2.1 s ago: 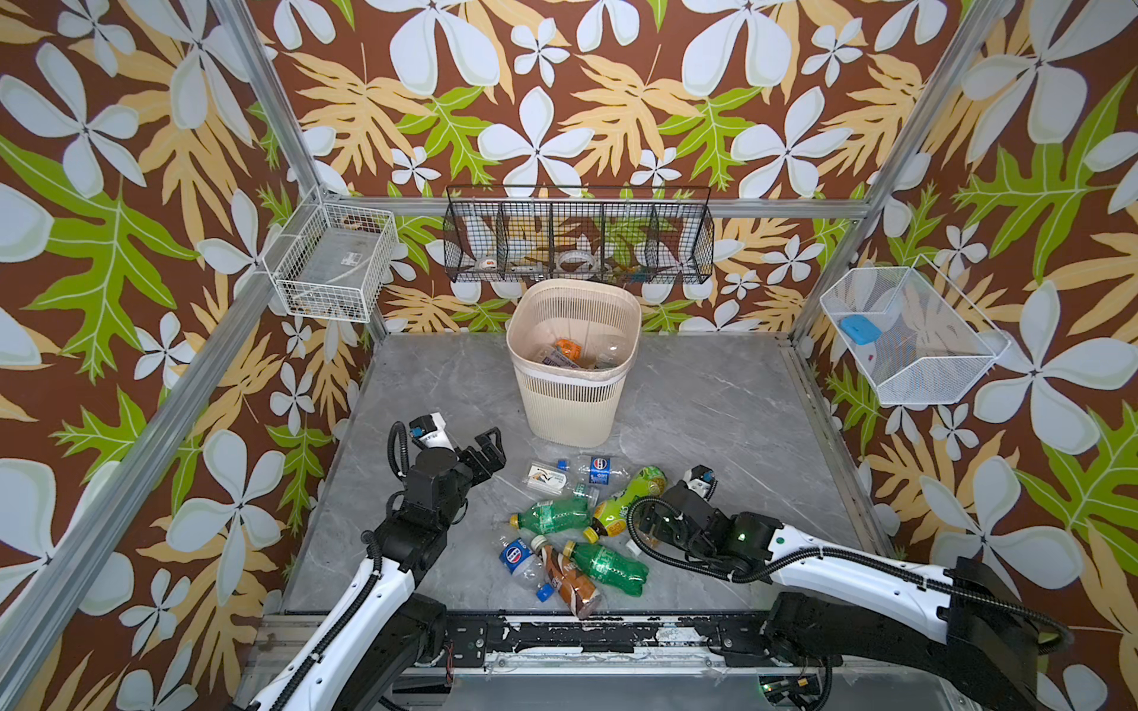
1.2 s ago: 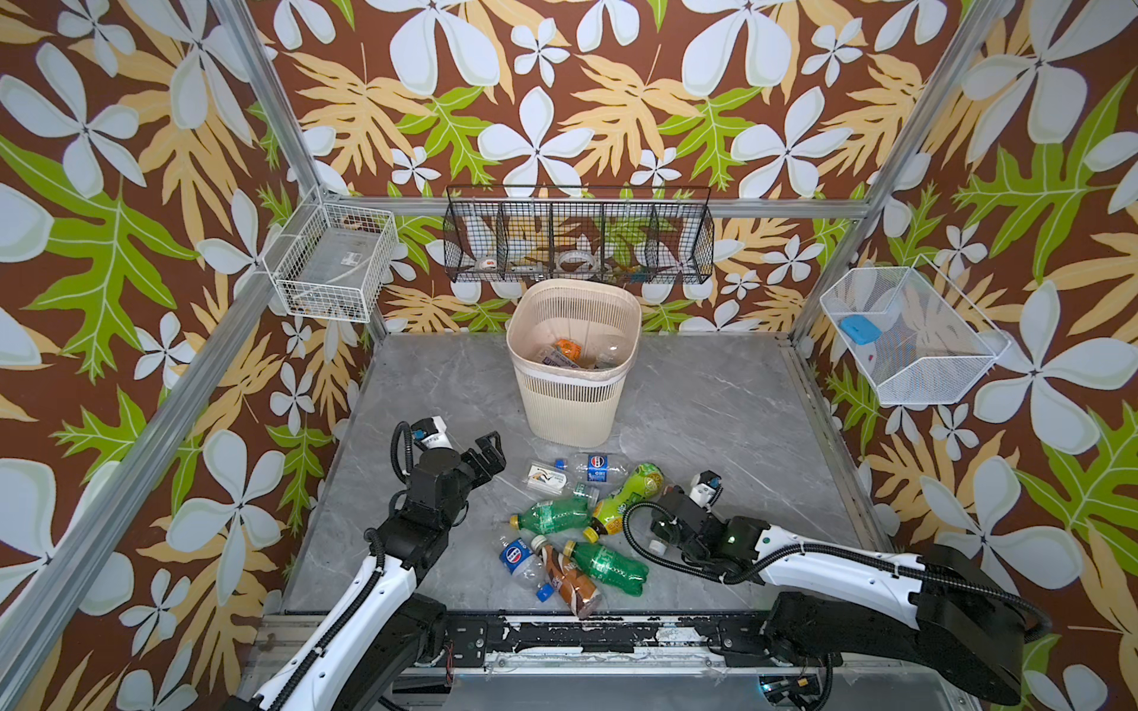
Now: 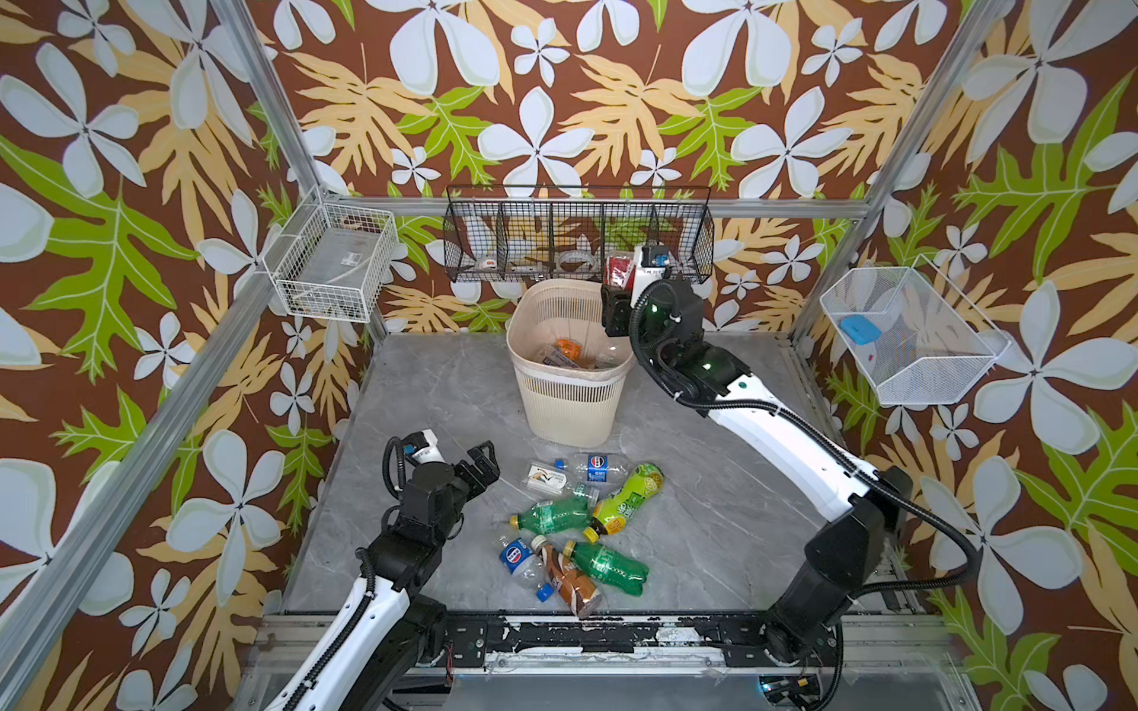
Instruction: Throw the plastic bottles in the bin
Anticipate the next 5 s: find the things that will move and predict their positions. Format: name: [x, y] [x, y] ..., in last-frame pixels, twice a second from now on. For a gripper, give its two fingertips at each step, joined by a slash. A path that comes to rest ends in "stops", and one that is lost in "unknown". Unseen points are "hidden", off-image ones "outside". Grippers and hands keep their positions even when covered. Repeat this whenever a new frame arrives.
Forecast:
clear bottle with red label: [617, 295] [590, 326] [569, 350] stops
clear bottle with blue label: [523, 563] [523, 563] [523, 563] [523, 563] [523, 563] [523, 563] [523, 563] [520, 559] [507, 524] [495, 445] [508, 377]
robot's left gripper: [455, 467]/[490, 444] [455, 469]/[491, 446] [458, 469]/[493, 445] [467, 477]/[500, 454] [475, 527]/[504, 503] [488, 560]/[519, 537] [499, 561]/[530, 539] [507, 557]/[529, 541] [489, 504]/[509, 489] [480, 458]/[506, 448] [495, 313]/[528, 308]
robot's right gripper: [604, 284]/[628, 285] [592, 291]/[634, 291] [658, 375]/[699, 381] [658, 372]/[698, 381] [653, 380]/[693, 388] [652, 382]/[692, 390] [653, 383]/[694, 391] [652, 384]/[693, 391] [650, 381]/[691, 389] [653, 380]/[694, 388] [660, 380]/[702, 388]

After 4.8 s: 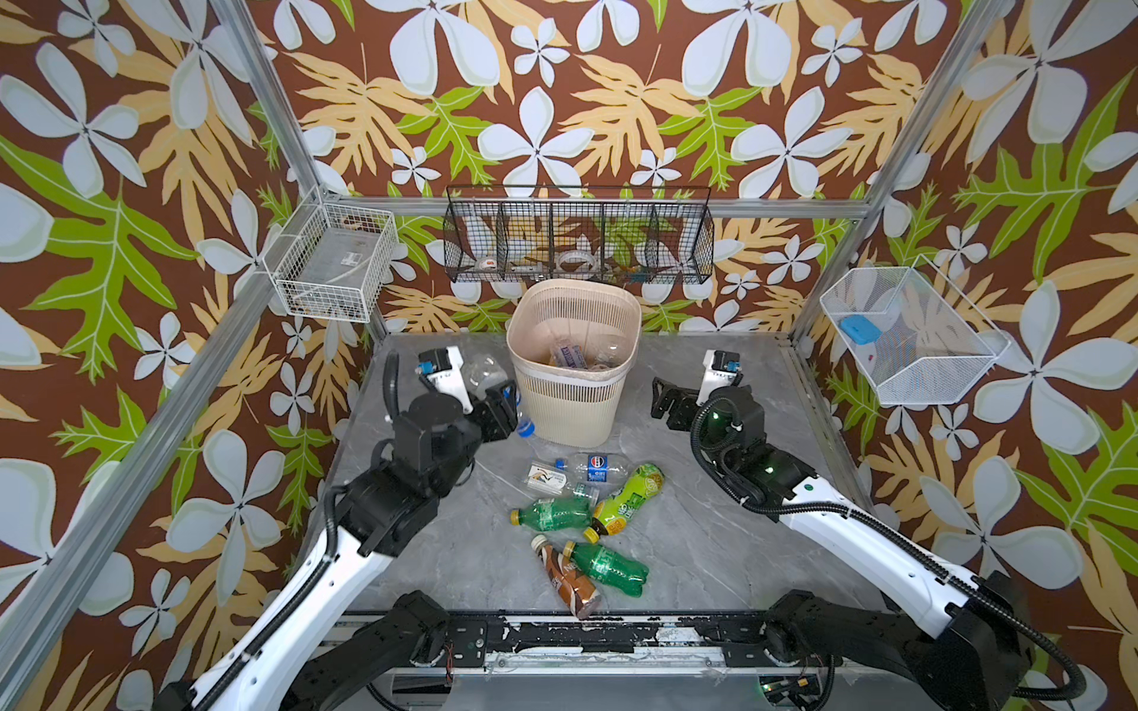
clear bottle with blue label: [500, 395] [520, 350] [543, 323] [569, 355] stops
yellow-green bottle: [628, 499] [628, 499] [628, 499] [628, 499] [628, 499] [628, 499] [628, 499] [640, 497] [666, 474] [673, 393] [637, 288]
robot's left gripper: [483, 390]/[515, 382] [521, 265]/[553, 265] [514, 280]/[563, 284] [474, 358]/[525, 361] [448, 429]/[494, 418] [449, 451]/[490, 436] [452, 458]/[490, 442] [452, 459]/[490, 442] [456, 462]/[493, 443] [463, 471]/[498, 450] [465, 477]/[497, 455]
robot's right gripper: [655, 379]/[696, 387] [667, 382]/[709, 391] [667, 384]/[710, 393] [666, 386]/[707, 396] [648, 420]/[681, 435] [628, 475]/[659, 496] [613, 486]/[643, 508] [613, 489]/[634, 507] [641, 473]/[656, 489] [678, 387]/[698, 398] [614, 275]/[640, 274]

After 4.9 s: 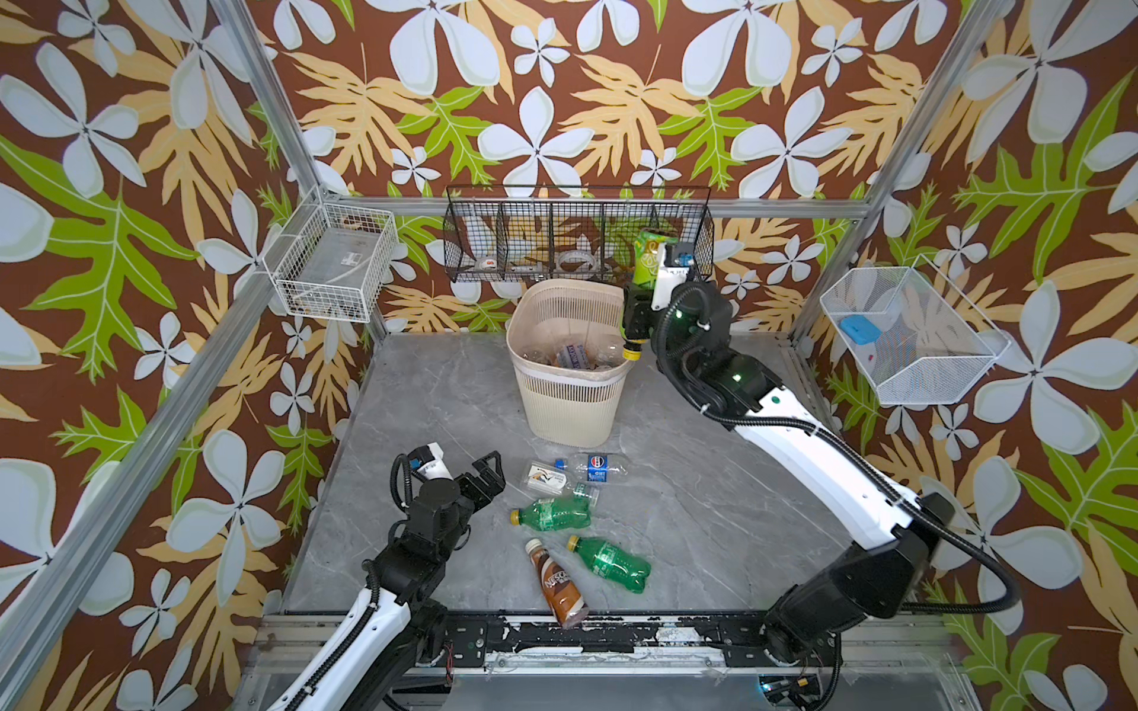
yellow-green bottle: [645, 290] [604, 295] [571, 340] stops
brown coffee bottle: [557, 585] [557, 585] [557, 585] [557, 585] [557, 585] [557, 585] [555, 584] [552, 583] [541, 559] [489, 485] [482, 441]
robot's left gripper: [465, 476]/[497, 454] [465, 479]/[497, 456] [470, 483]/[499, 460] [486, 500]/[513, 478] [517, 569]/[549, 551] [523, 595]/[557, 577] [536, 595]/[570, 577] [543, 596]/[570, 579] [541, 579]/[560, 563] [490, 499]/[507, 487] [478, 456]/[502, 447]
robot's right gripper: [626, 282]/[652, 283] [589, 284]/[616, 278] [613, 293]/[664, 280] [673, 368]/[719, 373] [673, 373]/[718, 380] [675, 380]/[719, 386] [678, 384]/[722, 391] [679, 385]/[723, 391] [678, 385]/[722, 391] [671, 379]/[714, 386] [668, 379]/[710, 385]

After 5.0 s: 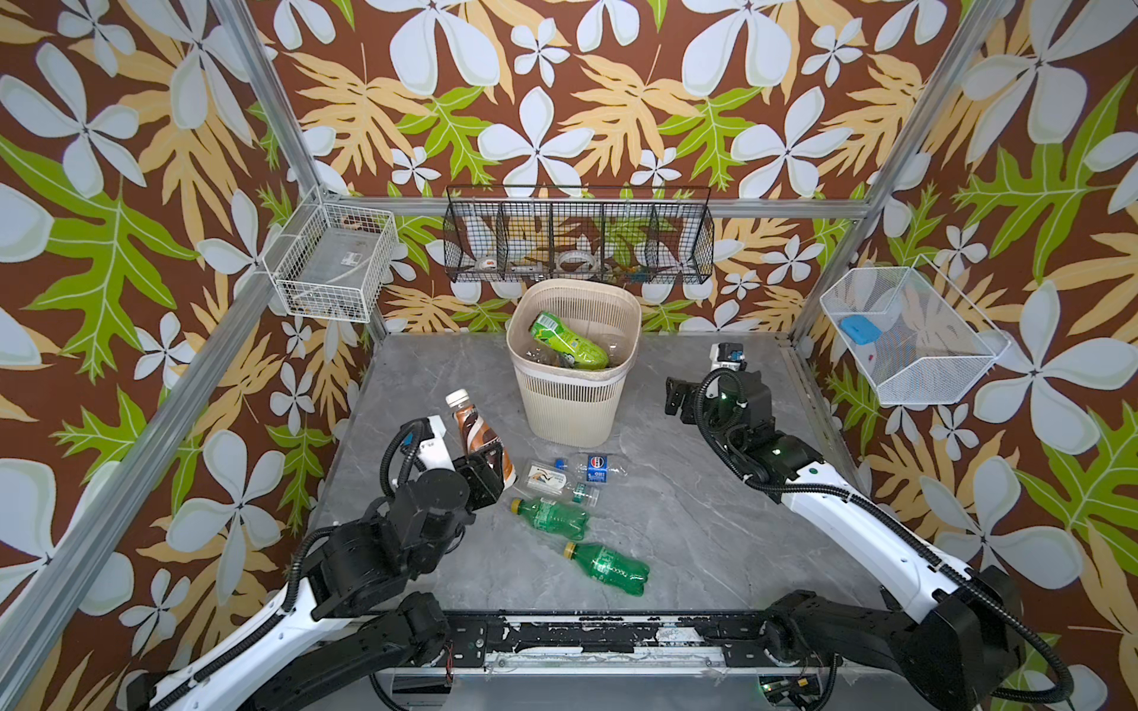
brown coffee bottle: [482, 441] [560, 316] [592, 295] [594, 347] [594, 336] stops
green bottle with yellow cap: [608, 567] [608, 567] [608, 567] [608, 567] [608, 567] [608, 567] [608, 567] [608, 567] [608, 563] [609, 531] [612, 476]
robot's left gripper: [478, 456]/[502, 447] [551, 331]/[576, 330] [580, 304]/[604, 307] [570, 304]/[618, 309] [498, 399]/[545, 400] [483, 428]/[525, 419] [477, 436]/[518, 422] [475, 445]/[514, 428] [472, 450]/[512, 433] [468, 459]/[506, 438] [468, 465]/[504, 444]
robot's right gripper: [668, 379]/[710, 385] [677, 377]/[720, 384] [682, 381]/[727, 388] [684, 382]/[728, 389] [680, 385]/[724, 391] [670, 391]/[713, 395] [622, 496]/[656, 479] [605, 578]/[633, 546] [600, 585]/[619, 559] [605, 576]/[618, 559] [604, 498]/[619, 484]

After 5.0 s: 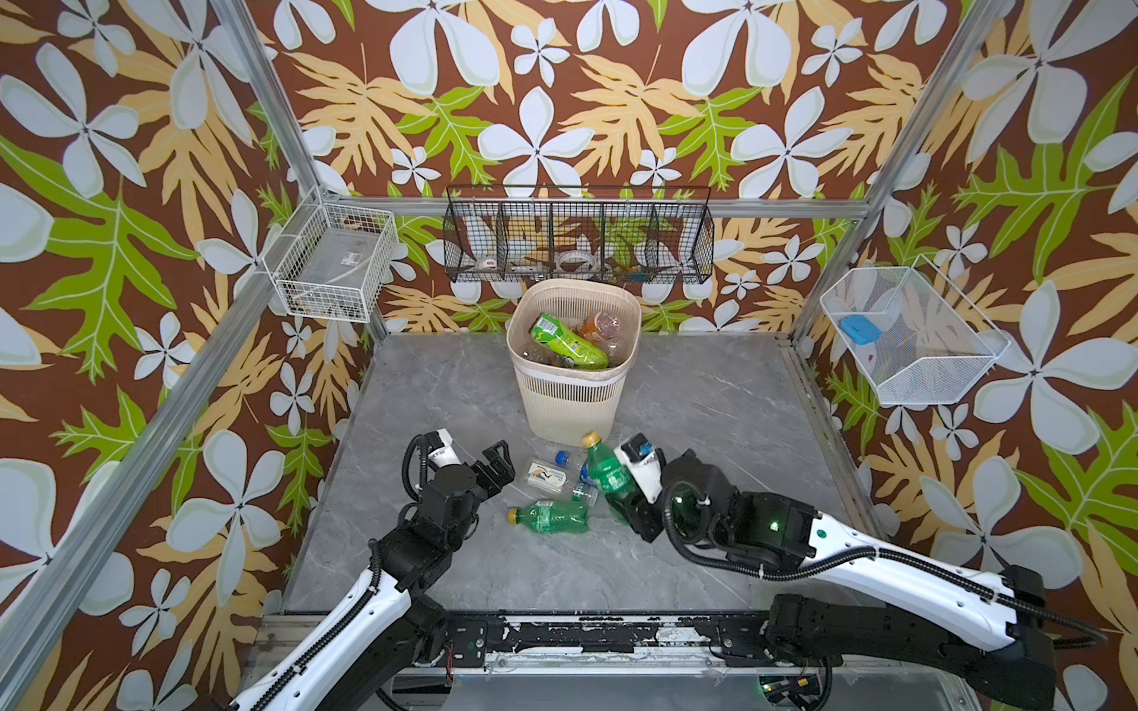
green bottle with yellow cap: [612, 476] [606, 316] [584, 311] [580, 347] stops
green bottle with yellow cap: [549, 517] [550, 516] [551, 519] [551, 519] [551, 519] [551, 519] [551, 519] [545, 525] [515, 492] [514, 410] [528, 320]
robot's left gripper: [468, 465]/[504, 444] [465, 476]/[500, 452] [466, 485]/[498, 459] [468, 486]/[500, 461] [483, 500]/[514, 476] [518, 533]/[549, 510] [531, 532]/[563, 507] [542, 534]/[562, 518] [518, 509]/[537, 495] [494, 452]/[519, 442] [518, 306]/[547, 304]
robot's right gripper: [604, 498]/[619, 484] [586, 326]/[605, 320] [573, 317]/[591, 311] [604, 312]/[652, 298] [673, 394]/[720, 392] [663, 400]/[708, 397] stops

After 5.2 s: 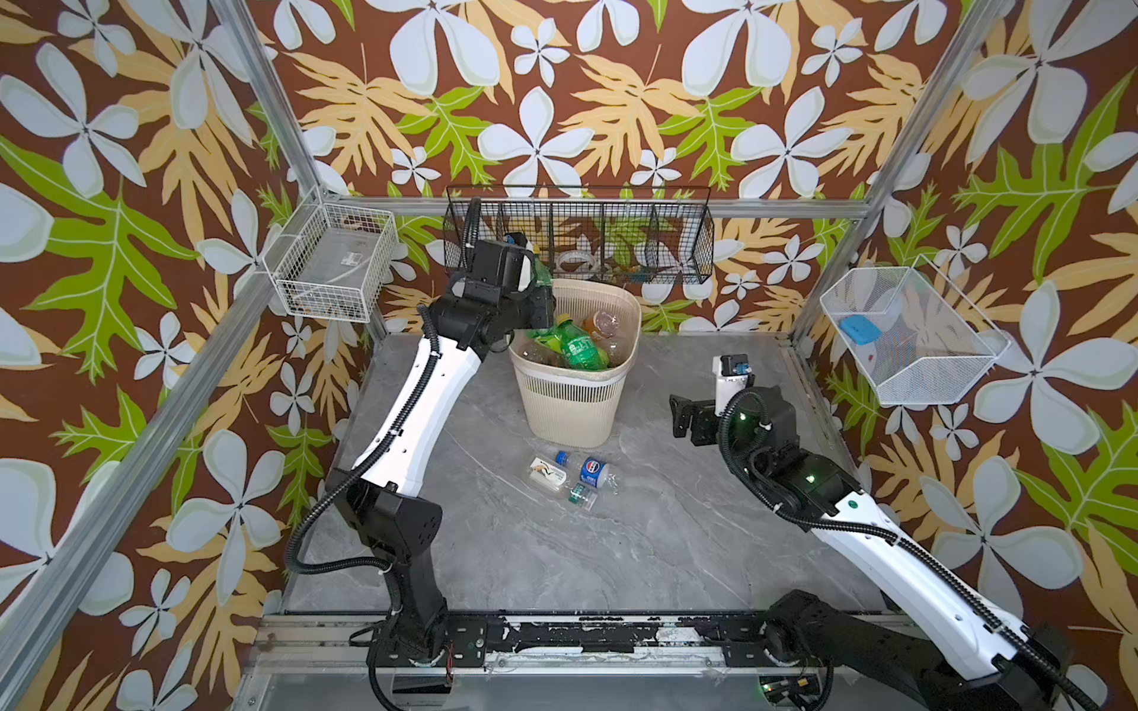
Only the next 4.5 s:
green bottle with yellow cap: [533, 284] [560, 335] [571, 352] stops
clear bottle with white label: [560, 482] [560, 482] [560, 482] [560, 482] [559, 482] [555, 481] [564, 480] [591, 425] [592, 332] [581, 297]
robot's left gripper: [528, 302]/[555, 302] [508, 298]/[559, 298] [466, 439]/[508, 432] [448, 464]/[486, 446] [438, 470]/[476, 450] [436, 472]/[474, 452] [435, 479]/[472, 458] stops
robot's right gripper: [670, 397]/[716, 395] [672, 399]/[718, 397] [653, 407]/[695, 404] [572, 460]/[605, 448] [541, 474]/[568, 462] [529, 480]/[552, 470] [537, 475]/[554, 468] [575, 450]/[592, 442] [577, 302]/[598, 296] [568, 296]/[589, 289]

